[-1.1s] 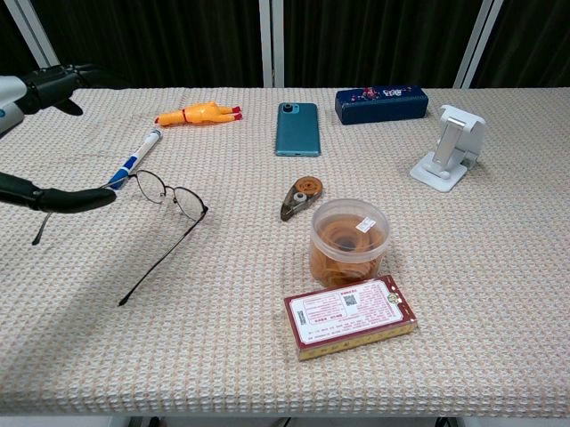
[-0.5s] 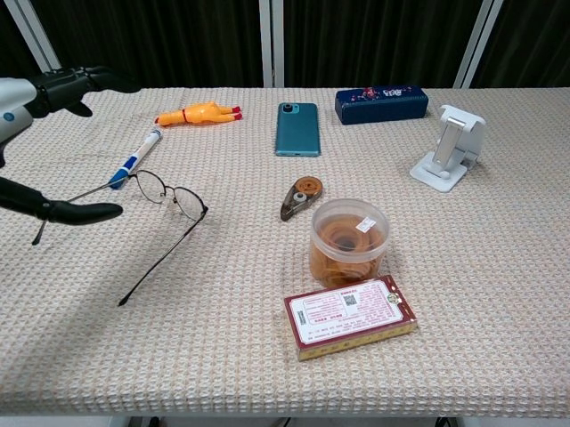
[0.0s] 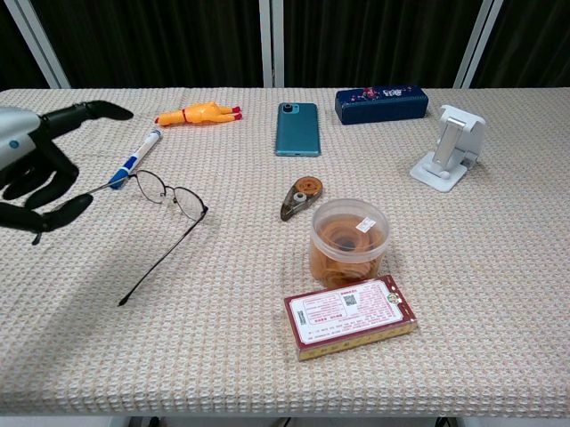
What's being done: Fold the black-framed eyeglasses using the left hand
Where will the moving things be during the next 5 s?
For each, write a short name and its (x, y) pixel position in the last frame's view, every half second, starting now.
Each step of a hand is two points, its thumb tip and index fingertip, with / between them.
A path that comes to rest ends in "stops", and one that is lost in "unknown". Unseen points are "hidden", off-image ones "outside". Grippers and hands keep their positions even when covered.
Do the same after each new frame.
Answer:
black-framed eyeglasses: (150, 213) (150, 213) (150, 202) (154, 180) (163, 170) (167, 167) (167, 167) (178, 175) (183, 181) stops
left robot hand: (93, 197)/(134, 116) (121, 237)/(167, 189) (140, 233)/(183, 199) (140, 222)/(181, 192) (116, 209)/(157, 180) (81, 183)/(120, 154) (81, 148)/(114, 118) (121, 167)/(157, 135) (139, 190)/(177, 157) (94, 113)/(126, 67) (151, 164)/(215, 101)

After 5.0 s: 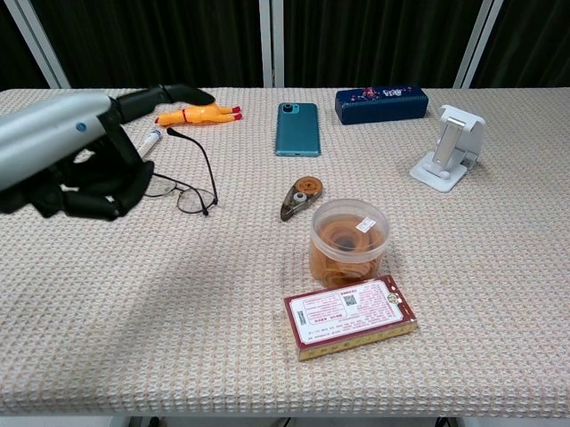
black-framed eyeglasses: (183, 181) (183, 181) (180, 181) (177, 186) (177, 188) (177, 188) (177, 188) (177, 188) (177, 191) stops
left robot hand: (151, 164)/(215, 101) (206, 189)/(255, 135) (179, 182)/(216, 135) (151, 196)/(183, 156) (157, 203)/(189, 165) (160, 195)/(192, 158) (151, 193)/(185, 156) (134, 202)/(171, 165) (137, 213)/(173, 177) (134, 195)/(167, 150) (118, 165)/(148, 103)

